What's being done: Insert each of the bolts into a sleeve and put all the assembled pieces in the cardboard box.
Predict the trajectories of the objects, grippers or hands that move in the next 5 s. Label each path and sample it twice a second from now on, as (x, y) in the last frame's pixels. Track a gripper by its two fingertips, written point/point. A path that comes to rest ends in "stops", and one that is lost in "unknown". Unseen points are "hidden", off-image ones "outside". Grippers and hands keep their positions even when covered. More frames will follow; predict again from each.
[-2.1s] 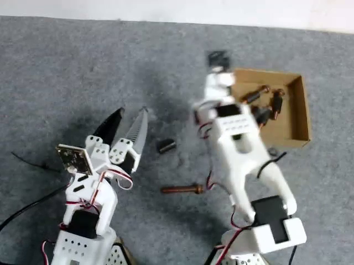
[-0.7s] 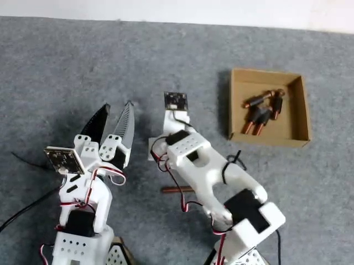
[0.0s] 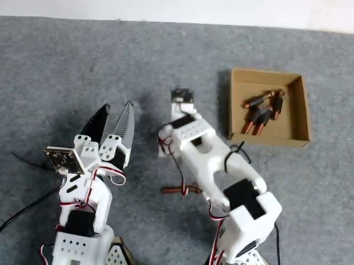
right gripper: (166, 145)/(184, 140) (165, 145)/(183, 140) (164, 145)/(181, 141) (163, 143)/(180, 139) (166, 134)/(180, 133) (187, 119)/(199, 119) (218, 103)/(230, 104) (225, 104)/(237, 104) (260, 98)/(271, 99) (249, 150)/(260, 151) (240, 179)/(251, 178)

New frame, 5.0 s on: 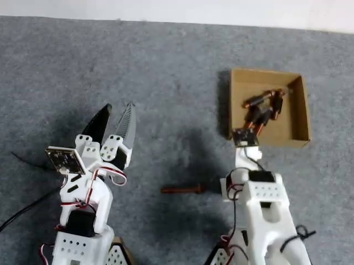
black cylindrical sleeve: hidden hidden hidden hidden hidden (257, 161) (258, 161) (264, 161) (268, 160) stops
left gripper: (110, 104)/(132, 102) (110, 104)/(132, 102) (110, 104)/(132, 102) (110, 104)/(132, 102) (116, 107)/(138, 107) (131, 115)/(154, 119) (149, 131)/(169, 152) (161, 153)/(178, 173) (172, 173)/(182, 197) (174, 173)/(183, 194) (176, 172)/(184, 191)
right gripper: (240, 179)/(251, 178) (239, 177)/(250, 176) (242, 177)/(253, 176) (241, 176)/(252, 176) (242, 172)/(253, 172) (248, 163)/(259, 164) (252, 160)/(263, 160) (258, 160)/(269, 161) (261, 157)/(272, 160) stops

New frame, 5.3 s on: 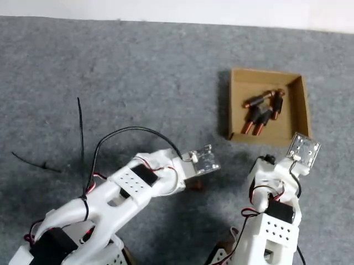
copper bolt: (183, 188) (183, 192) (183, 197) (183, 197) (183, 197) (184, 195) (184, 195) hidden hidden hidden (165, 137)
left gripper: (177, 172)/(185, 189) (176, 171)/(183, 191) (176, 172)/(181, 194) (178, 177)/(180, 200) (179, 179)/(180, 203) (184, 179)/(185, 200) (185, 179)/(186, 200) (186, 179)/(187, 195) (187, 180)/(188, 189) (177, 166)/(179, 172) (169, 142)/(173, 147)

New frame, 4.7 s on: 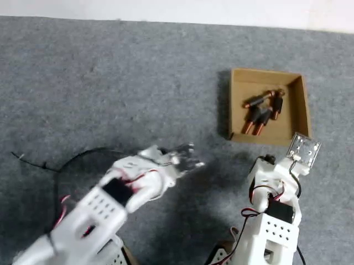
black cylindrical sleeve: (268, 160) (259, 157) (253, 142) (249, 136) (178, 139) (158, 147) (162, 145) (166, 142) (169, 141) (171, 140) (172, 139)
copper bolt: hidden (165, 137) (155, 128) (148, 126) (123, 114) (118, 110) (141, 117) (146, 118) (146, 117) (151, 120) (152, 124)
left gripper: (170, 156)/(173, 162) (169, 132)/(174, 136) (157, 123)/(162, 127) (150, 119)/(157, 122) (117, 108)/(125, 108) (111, 104)/(119, 103) (134, 111)/(142, 111) (139, 113)/(148, 112) (138, 112)/(148, 111) (144, 115)/(153, 114) (144, 118)/(153, 118)
right gripper: (261, 157)/(272, 160) (252, 155)/(263, 156) (246, 139)/(256, 140) (242, 132)/(252, 133) (169, 136)/(179, 131) (149, 143)/(158, 138) (154, 142)/(163, 136) (157, 139)/(166, 134) (159, 138)/(168, 133) (162, 137)/(171, 132) (163, 137)/(172, 131)

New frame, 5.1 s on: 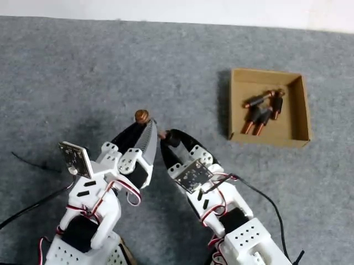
black cylindrical sleeve: (173, 139) (174, 139) (174, 139) (174, 140) (176, 140) (175, 139) (178, 137) (190, 132) (200, 128) hidden hidden
copper bolt: (152, 125) (160, 126) (163, 130) (166, 132) (168, 135) (164, 131) (167, 128) (186, 129) (201, 130) hidden hidden
left gripper: (144, 119)/(153, 119) (153, 121)/(161, 121) (157, 124)/(165, 124) (159, 125)/(168, 125) (158, 125)/(175, 128) (151, 120)/(170, 125) (140, 114)/(156, 116) (126, 111)/(140, 110) (115, 109)/(127, 106) (115, 114)/(121, 114) (115, 116)/(118, 116)
right gripper: (163, 137)/(173, 131) (165, 137)/(174, 130) (166, 137)/(175, 130) (166, 137)/(176, 131) (169, 138)/(179, 131) (167, 138)/(177, 131) (170, 135)/(179, 128) (182, 130)/(192, 124) (199, 122)/(209, 117) (235, 105)/(246, 103) (245, 97)/(259, 96)

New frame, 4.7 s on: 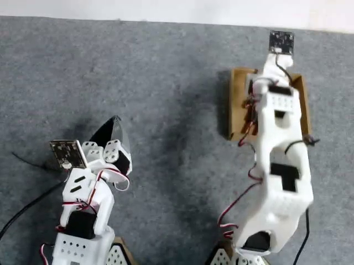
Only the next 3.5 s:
left gripper: (115, 116)/(118, 116) (115, 116)/(118, 116) (115, 123)/(118, 124) (114, 134)/(118, 136) (102, 159)/(106, 160) (88, 167)/(93, 167) stops
right gripper: (250, 98)/(261, 98) (242, 96)/(257, 95) (232, 111)/(248, 110) (220, 137)/(234, 137) (218, 148)/(230, 148) (218, 167)/(230, 168) (218, 180)/(230, 180) (218, 181)/(230, 181)

